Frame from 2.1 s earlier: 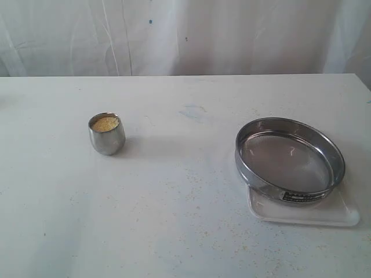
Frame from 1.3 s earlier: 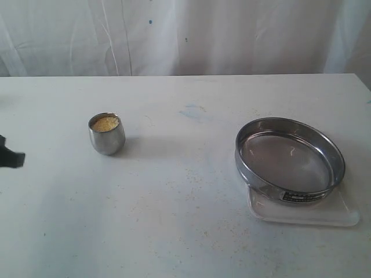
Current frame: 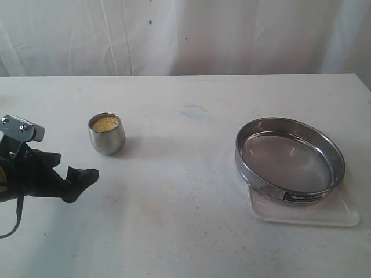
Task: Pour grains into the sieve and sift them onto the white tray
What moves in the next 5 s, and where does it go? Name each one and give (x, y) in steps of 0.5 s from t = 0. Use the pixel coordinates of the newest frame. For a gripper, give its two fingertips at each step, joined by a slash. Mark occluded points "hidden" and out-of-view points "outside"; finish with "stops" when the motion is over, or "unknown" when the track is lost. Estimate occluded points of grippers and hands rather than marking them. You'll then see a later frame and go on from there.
small steel cup: (107, 134) (107, 134) (107, 134) (111, 131) (116, 130) (123, 107) (197, 82) (261, 97) (270, 122) (270, 129) (269, 129)
yellow grains: (106, 125) (106, 125) (106, 125) (110, 122) (115, 120) (122, 97) (196, 69) (261, 85) (275, 114) (277, 127) (277, 132)
robot's left gripper: (61, 159)/(100, 170) (74, 143)/(109, 160) (94, 128)/(125, 143) (112, 123)/(136, 135) (119, 123)/(140, 135) (125, 109)/(145, 121) (208, 73)/(233, 99) (262, 99)/(295, 127) (250, 106)/(280, 132) (257, 113)/(281, 146) (266, 96)/(287, 133)

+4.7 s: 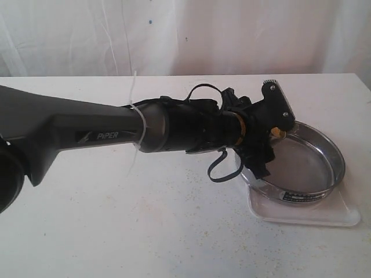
small steel cup: (268, 131) (270, 128) (274, 130) (280, 135) (278, 129) (273, 123) (265, 117) (275, 99) (262, 54) (177, 46) (134, 80)
yellow grains: (275, 131) (279, 133) (286, 150) (295, 173) (292, 173) (287, 172) (281, 172) stops
robot's left gripper: (257, 115)/(278, 150) (271, 90)/(286, 129) (286, 110)/(288, 152) (292, 111)/(282, 151) (290, 108)/(271, 145) (299, 107)/(266, 134) (286, 99)/(248, 116) (294, 93)/(260, 120) (292, 9)/(297, 65) (213, 15)/(233, 73) (155, 80)/(171, 120)

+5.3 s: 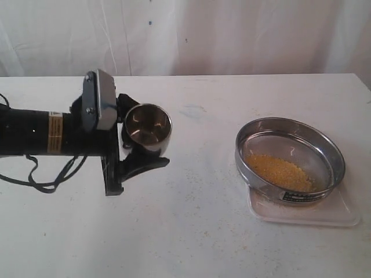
small steel cup: (146, 131) (148, 141) (183, 162) (185, 170) stops
robot's left gripper: (162, 121)/(171, 164) (155, 133)/(175, 155) (191, 153)/(210, 179) (188, 121)/(214, 149) (99, 58)/(130, 64) outside outside/(1, 163) outside outside outside outside

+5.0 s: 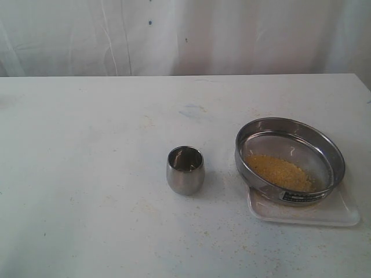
round steel sieve: (290, 161) (290, 161) (290, 161) (290, 161) (290, 161) (290, 161) (290, 161) (290, 161) (291, 161) (300, 161) (311, 161)
yellow grains: (279, 172) (279, 172) (279, 172) (279, 172) (279, 172) (279, 172) (279, 172) (279, 172) (281, 172) (289, 173) (298, 175)
robot's right gripper: outside outside outside outside outside (369, 201)/(369, 201) (339, 152)/outside (326, 157)/(359, 160) (328, 162)/(343, 164) (339, 160)/(342, 161) (356, 160)/(358, 160)

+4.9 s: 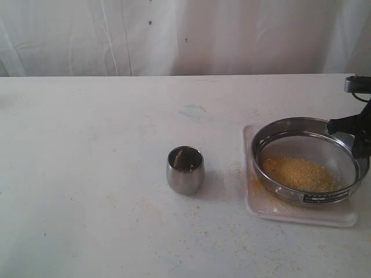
round steel sieve: (310, 162) (314, 159) (322, 147) (318, 141) (304, 142) (299, 142) (299, 156) (303, 148) (304, 140) (301, 152) (304, 139)
yellow grains: (298, 175) (297, 175) (296, 170) (293, 168) (288, 168) (285, 169) (286, 173) stops
robot's right gripper: (355, 157)/(357, 158) (359, 160)/(362, 160) (368, 154)/(370, 155) (360, 155)/(362, 156) (350, 148)/(352, 149) (343, 151)/(346, 152) (343, 159)/(346, 160) (346, 153)/(349, 154) (346, 152)/(348, 153) (346, 154)/(348, 155) (347, 155)/(349, 156)

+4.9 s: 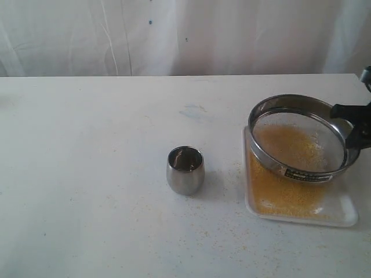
round steel sieve: (304, 139) (305, 139) (307, 139) (306, 138) (297, 156) (299, 144) (299, 143) (298, 146) (297, 149) (299, 148) (301, 145)
robot's right gripper: (348, 149)/(350, 150) (347, 161)/(349, 162) (354, 143)/(357, 144) (349, 150)/(352, 151) (343, 159)/(345, 159) (341, 153)/(344, 154) (345, 154)/(347, 154) (345, 148)/(347, 149) (345, 152)/(347, 153) (345, 152)/(348, 153) (345, 159)/(347, 160)

